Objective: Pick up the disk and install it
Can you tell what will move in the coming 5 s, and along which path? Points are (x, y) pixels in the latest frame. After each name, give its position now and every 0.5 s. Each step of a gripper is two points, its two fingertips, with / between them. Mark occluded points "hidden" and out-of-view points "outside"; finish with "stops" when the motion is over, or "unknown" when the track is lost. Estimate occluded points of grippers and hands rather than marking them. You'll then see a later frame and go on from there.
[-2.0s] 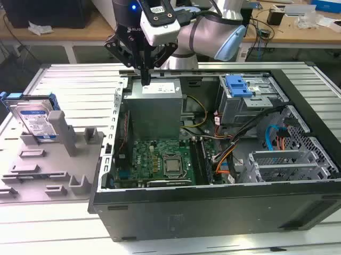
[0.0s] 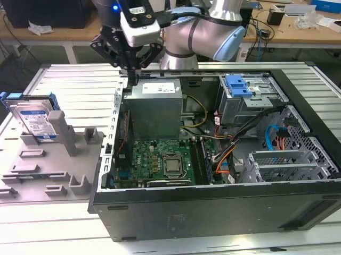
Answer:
gripper: (135, 85)/(135, 85) (127, 85)/(126, 85) (118, 86)/(117, 86) (104, 86)/(104, 86) (94, 86)/(94, 86) (82, 86)/(82, 86) (68, 86)/(68, 86) (59, 86)/(58, 86) (48, 86)/(48, 86) (37, 85)/(37, 85) (29, 85)/(29, 85)

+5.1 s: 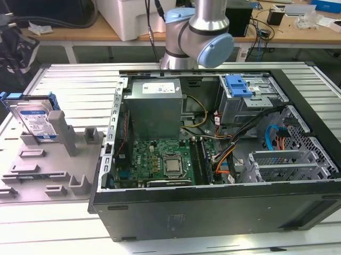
gripper: (27, 85)/(27, 85) (19, 85)/(19, 85) (13, 84)/(12, 84) stops

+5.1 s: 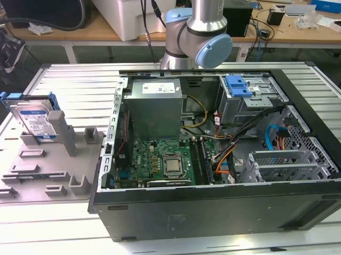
gripper: (11, 85)/(11, 85) (14, 85)/(7, 85) (17, 84)/(3, 85) (18, 84)/(1, 86) (18, 84)/(0, 87) (18, 84)/outside (17, 84)/outside (17, 84)/outside stops

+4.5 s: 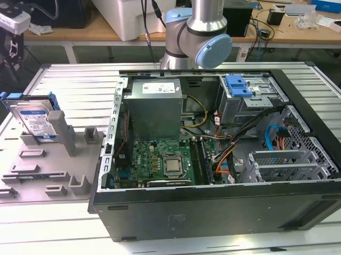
gripper: (16, 84)/(0, 92) (15, 84)/(1, 93) (14, 85)/(2, 93) (14, 85)/(3, 94) (14, 85)/(3, 94) (13, 85)/(3, 94) (13, 86)/(4, 95) stops

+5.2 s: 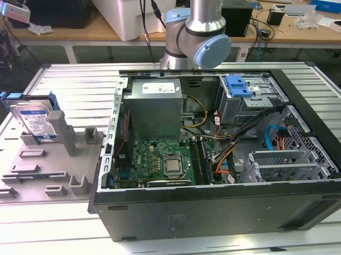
gripper: (11, 85)/(4, 95) (11, 86)/(4, 95) (11, 86)/(4, 95) (13, 85)/(4, 96) (14, 87)/(6, 98) (15, 89)/(8, 100) (16, 91)/(9, 102) (17, 92)/(9, 103) (16, 93)/(9, 104) (17, 94)/(10, 105) (18, 95)/(11, 107)

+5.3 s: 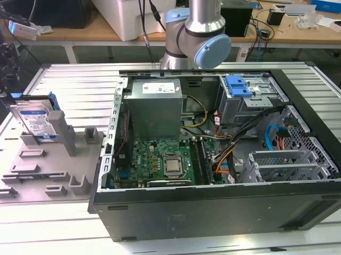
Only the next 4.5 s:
gripper: (18, 96)/(11, 107) (19, 97)/(12, 108) (19, 98)/(12, 109) (20, 99)/(13, 110) (20, 100)/(13, 112) (21, 102)/(14, 113) (22, 103)/(15, 115) (22, 106)/(17, 115) stops

